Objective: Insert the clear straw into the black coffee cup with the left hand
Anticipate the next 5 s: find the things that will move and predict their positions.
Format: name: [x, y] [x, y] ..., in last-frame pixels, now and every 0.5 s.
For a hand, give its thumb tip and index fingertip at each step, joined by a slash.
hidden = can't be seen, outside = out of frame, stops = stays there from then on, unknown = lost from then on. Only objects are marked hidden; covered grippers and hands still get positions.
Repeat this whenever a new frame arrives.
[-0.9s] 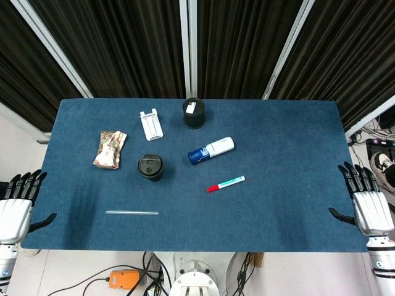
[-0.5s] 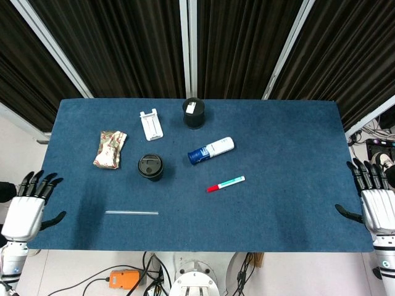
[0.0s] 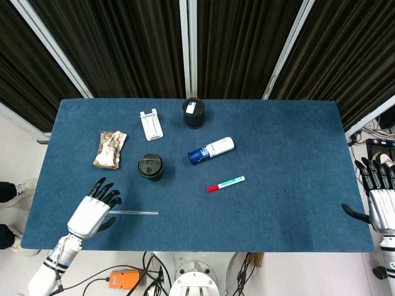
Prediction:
clear straw: [131, 213] [131, 213] [131, 213] [131, 212] [122, 202] [127, 154] [144, 150] [146, 154] [148, 159] [150, 164] [150, 168]
left hand: [115, 218]/[120, 201] [132, 219]/[138, 203] [136, 217]/[142, 203] [136, 216]/[141, 204] [128, 204]/[129, 196] [128, 162]/[123, 153] [145, 150]/[140, 142] [147, 157]/[142, 148] [149, 163]/[145, 155] [149, 167]/[145, 154] [142, 166]/[134, 138]
right hand: [343, 205]/[355, 161] [343, 205]/[357, 161] [343, 206]/[357, 163] [343, 207]/[356, 163] [333, 213]/[341, 171] [324, 218]/[327, 176] [326, 218]/[329, 176] [326, 218]/[331, 176] [327, 218]/[332, 176] [328, 217]/[333, 175] [331, 216]/[338, 174]

